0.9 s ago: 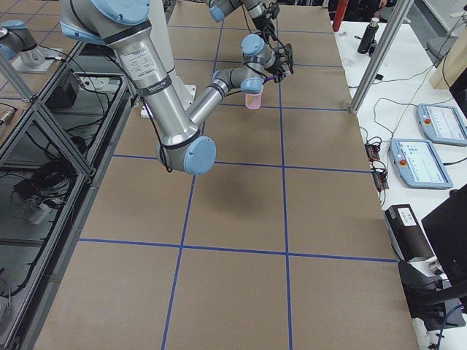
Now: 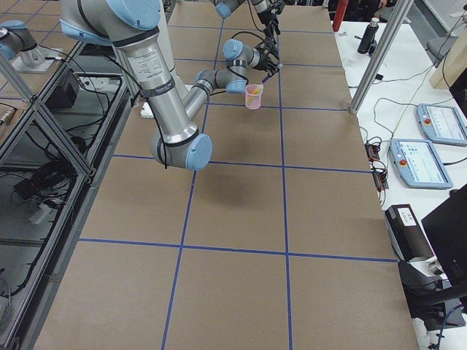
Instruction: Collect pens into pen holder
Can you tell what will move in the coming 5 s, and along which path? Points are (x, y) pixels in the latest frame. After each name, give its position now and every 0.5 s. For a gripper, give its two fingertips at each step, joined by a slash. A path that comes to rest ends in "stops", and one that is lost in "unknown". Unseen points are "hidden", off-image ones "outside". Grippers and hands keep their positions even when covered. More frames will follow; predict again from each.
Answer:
purple pen: (271, 74) (267, 78) (263, 83) (258, 90) (255, 94) stops
robot's left gripper: (278, 38)/(274, 47) (278, 37)/(274, 46) (278, 37)/(274, 46) (278, 38)/(274, 47) (278, 38)/(274, 47) (278, 31)/(274, 39) (279, 19)/(273, 29) (282, 3)/(275, 12) (281, 2)/(275, 11) (280, 3)/(274, 12) outside/(271, 3)
robot's right gripper: (277, 68)/(278, 71) (271, 75)/(273, 77) (267, 78)/(269, 80) (264, 81)/(265, 83) (263, 77)/(267, 85) (263, 67)/(268, 81) (274, 90)/(275, 103) (282, 128)/(285, 144) (282, 155)/(283, 171) (283, 169)/(283, 187) (281, 192)/(281, 216)

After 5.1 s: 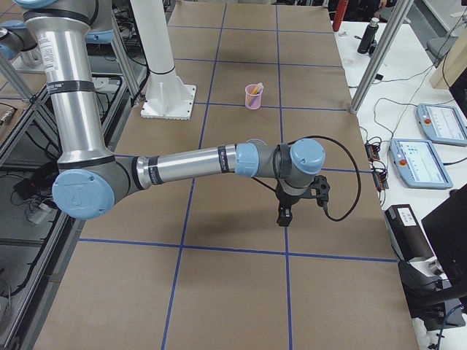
robot's left gripper: outside/(271, 2) outside outside outside outside outside stops
robot's right gripper: (279, 198)/(279, 222) (270, 212)/(269, 239) (259, 226)/(258, 253) (260, 221)/(259, 248) (259, 221)/(258, 248) (261, 221)/(259, 247) (262, 218)/(260, 245) stops

